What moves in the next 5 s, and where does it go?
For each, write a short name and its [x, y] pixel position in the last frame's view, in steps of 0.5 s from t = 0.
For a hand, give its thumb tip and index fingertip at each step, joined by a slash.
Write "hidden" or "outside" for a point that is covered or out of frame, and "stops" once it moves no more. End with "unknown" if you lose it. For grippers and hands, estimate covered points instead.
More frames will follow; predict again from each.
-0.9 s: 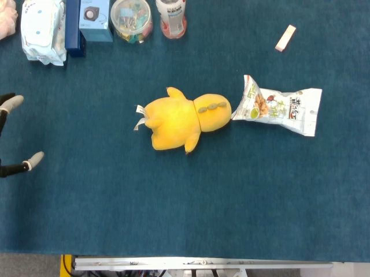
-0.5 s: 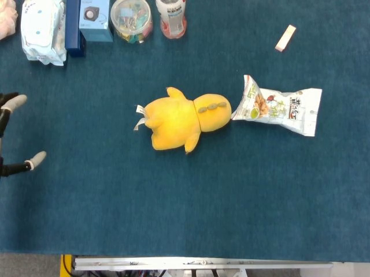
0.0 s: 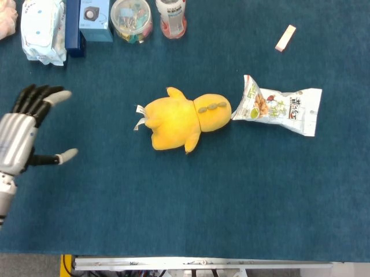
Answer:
five-fingered robot hand: [76, 151]/[71, 93] [132, 158]/[140, 93] [169, 165]/[182, 109] [182, 157]/[193, 103] [182, 151]/[189, 100] [177, 136]/[181, 84] [194, 149]/[200, 97] [182, 137]/[184, 87] [187, 142]/[191, 90] [185, 141]/[187, 91] [167, 132]/[165, 80]

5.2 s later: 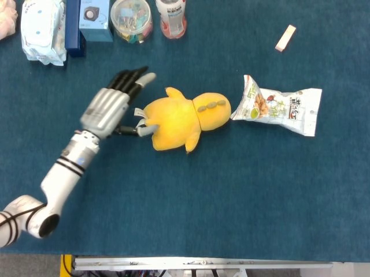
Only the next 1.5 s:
five-fingered robot hand: [158, 127]/[155, 75] [102, 125]/[92, 63] [47, 134]/[28, 77] [33, 146]/[9, 90]

